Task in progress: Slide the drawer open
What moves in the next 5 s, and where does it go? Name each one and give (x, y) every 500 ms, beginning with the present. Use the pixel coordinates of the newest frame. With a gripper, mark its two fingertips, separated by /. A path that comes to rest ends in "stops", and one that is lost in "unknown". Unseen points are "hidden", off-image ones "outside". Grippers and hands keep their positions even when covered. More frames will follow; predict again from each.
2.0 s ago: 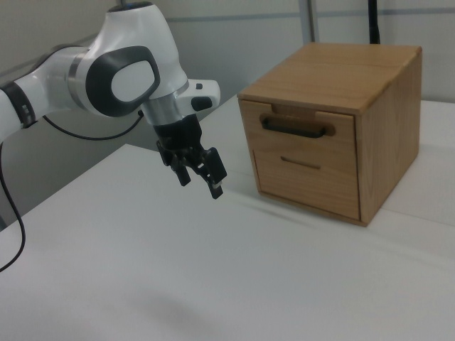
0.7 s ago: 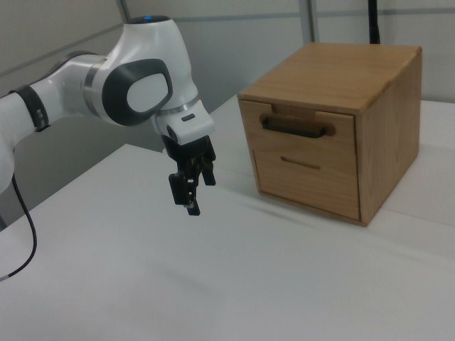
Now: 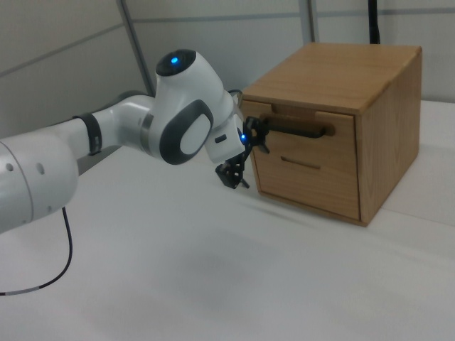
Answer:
wooden drawer with black handle: (321, 119) (321, 119) (321, 119) (321, 119) (321, 119) (321, 119) (319, 121) (317, 123) (310, 130) (303, 138) (294, 147)
gripper: (248, 186)/(266, 154) (273, 164)/(287, 129) (283, 157)/(292, 122) (287, 142)/(290, 126) (288, 135)/(289, 128) (288, 135)/(289, 128) (286, 137)/(287, 130) (281, 141)/(282, 135) (274, 148)/(275, 141) (266, 156)/(267, 149) (259, 163)/(261, 157)

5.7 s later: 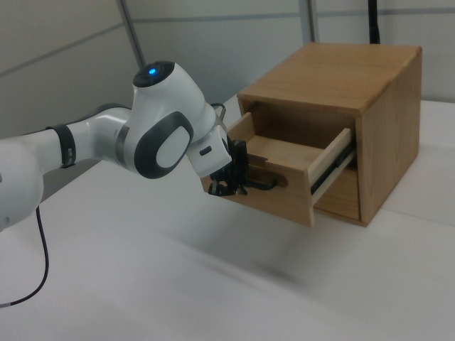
wooden drawer with black handle: (283, 160) (279, 164) (275, 168) stops
gripper: (245, 193)/(248, 187) (235, 200)/(238, 194) (218, 201)/(221, 196) (206, 201)/(210, 189) (201, 215)/(190, 192) (207, 226)/(176, 212) (222, 217)/(187, 211) (212, 211)/(178, 207) (207, 211)/(176, 205) stops

